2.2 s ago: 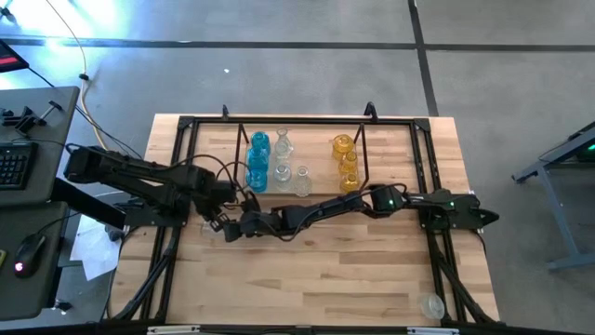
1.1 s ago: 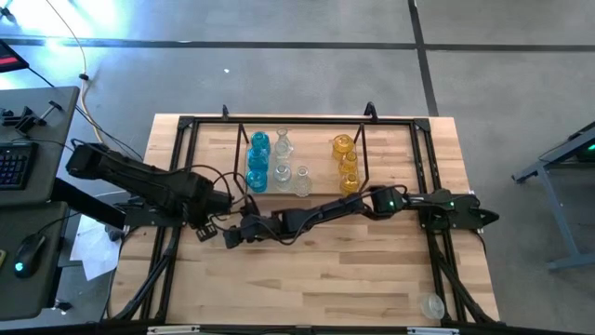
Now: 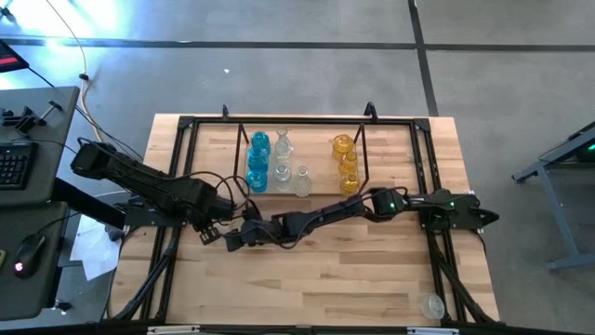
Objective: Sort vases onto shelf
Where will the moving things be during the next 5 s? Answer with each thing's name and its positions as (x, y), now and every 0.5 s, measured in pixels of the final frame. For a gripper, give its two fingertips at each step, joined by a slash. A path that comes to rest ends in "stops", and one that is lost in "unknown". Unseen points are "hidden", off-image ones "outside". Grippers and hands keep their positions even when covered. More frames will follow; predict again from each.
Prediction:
clear glass vase: (226, 231) (228, 231) (230, 231) (232, 232) (235, 233) hidden hidden hidden (246, 238) stops
robot's left gripper: (200, 228)/(200, 228) (206, 232)/(206, 232) (210, 233)/(210, 233) (211, 233)/(211, 233) (212, 234)/(212, 234) (224, 243)/(224, 243) (228, 242)/(228, 242) (227, 242)/(227, 242) (228, 217)/(228, 217) (223, 178)/(224, 183) (222, 186)/(223, 191)
robot's right gripper: (225, 237)/(235, 235) (224, 235)/(233, 233) (226, 234)/(235, 231) (221, 235)/(221, 234) (223, 240)/(223, 240) (230, 240)/(230, 240) (240, 248)/(240, 248) (235, 250)/(235, 250) (254, 252)/(256, 246) (253, 248)/(254, 237) (255, 239)/(257, 229)

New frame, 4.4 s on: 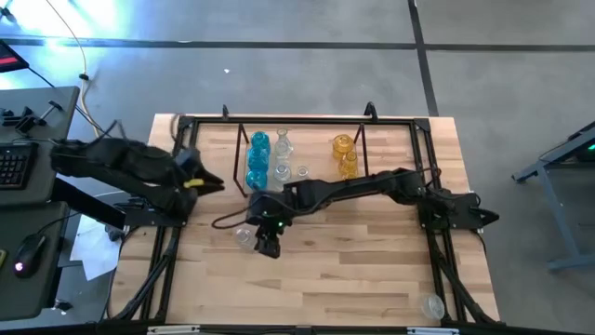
clear glass vase: (244, 238) (244, 238) (244, 238) (244, 238) (247, 239) (252, 241) (259, 243) (264, 244) stops
robot's left gripper: (225, 185)/(226, 189) (224, 180)/(225, 185) (225, 220)/(224, 226) (242, 238)/(239, 250) (245, 236)/(242, 249) (244, 235)/(241, 248) (250, 240)/(247, 252) (250, 242)/(249, 247) (252, 243)/(252, 245) (255, 246)/(255, 247) (255, 248)/(254, 250)
robot's right gripper: (255, 247)/(256, 236) (250, 246)/(251, 236) (289, 196)/(295, 185) (301, 199)/(307, 186) (304, 207)/(309, 193) (303, 212)/(309, 198) (303, 217)/(309, 203) (304, 221)/(310, 207) (306, 227)/(312, 212) (310, 223)/(317, 210) (322, 212)/(332, 200)

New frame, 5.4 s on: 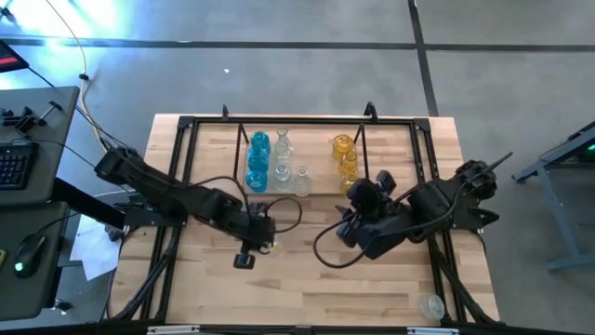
clear glass vase: (271, 245) (296, 212) (319, 161) (315, 139) (307, 134) (305, 144) (303, 150) (303, 157) (303, 160) stops
robot's left gripper: (267, 244)/(267, 245) (287, 212)/(287, 214) (308, 163)/(308, 164) (311, 135)/(311, 136) (303, 131)/(303, 133) (305, 141)/(305, 142) (302, 144)/(302, 145) (302, 149)/(302, 150) stops
robot's right gripper: (337, 205)/(347, 193) (358, 188)/(367, 175) (368, 180)/(376, 167) (375, 175)/(382, 162) (376, 166)/(385, 154) (373, 169)/(381, 158) stops

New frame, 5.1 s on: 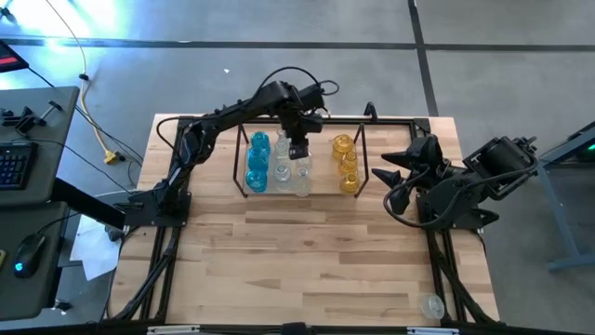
robot's left gripper: (303, 145)/(303, 151) (319, 109)/(321, 116) (297, 96)/(297, 104) (278, 133)/(276, 142) (276, 142)/(274, 152) (276, 143)/(274, 152) (276, 146)/(274, 155) (275, 153)/(272, 162) stops
robot's right gripper: (373, 170)/(381, 158) (370, 183)/(376, 171) (358, 264)/(361, 248) (400, 298)/(411, 289) (422, 312)/(436, 307) (424, 312)/(437, 307) (427, 312)/(440, 308) (424, 311)/(436, 306) (426, 312)/(430, 310) (421, 310)/(421, 309) (418, 299)/(419, 299)

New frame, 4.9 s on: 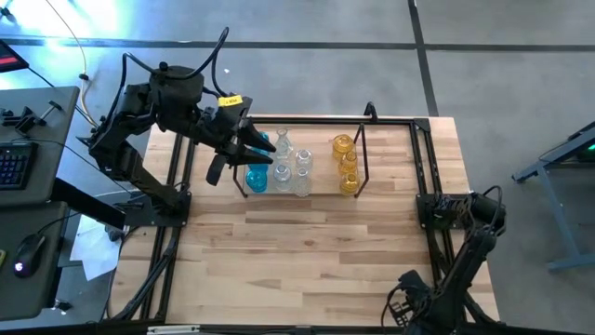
round clear glass vase: hidden hidden hidden hidden (333, 170) (323, 139) (319, 128) (320, 130) (318, 142) (316, 147) (315, 150)
robot's left gripper: (276, 152)/(273, 161) (277, 147)/(275, 156) (277, 147)/(274, 156) (258, 132)/(258, 141) (256, 117)/(258, 125) (255, 104)/(258, 113) (256, 91)/(260, 99) (265, 88)/(268, 95) stops
robot's right gripper: (419, 299)/(419, 299) (396, 292)/(396, 292) (354, 266)/(354, 266) (331, 229)/(331, 229) (337, 171)/(337, 171) (322, 146)/(322, 146) (322, 130)/(322, 130) (322, 129)/(322, 129) (319, 142)/(319, 142) (317, 150)/(317, 150) (315, 150)/(315, 149)

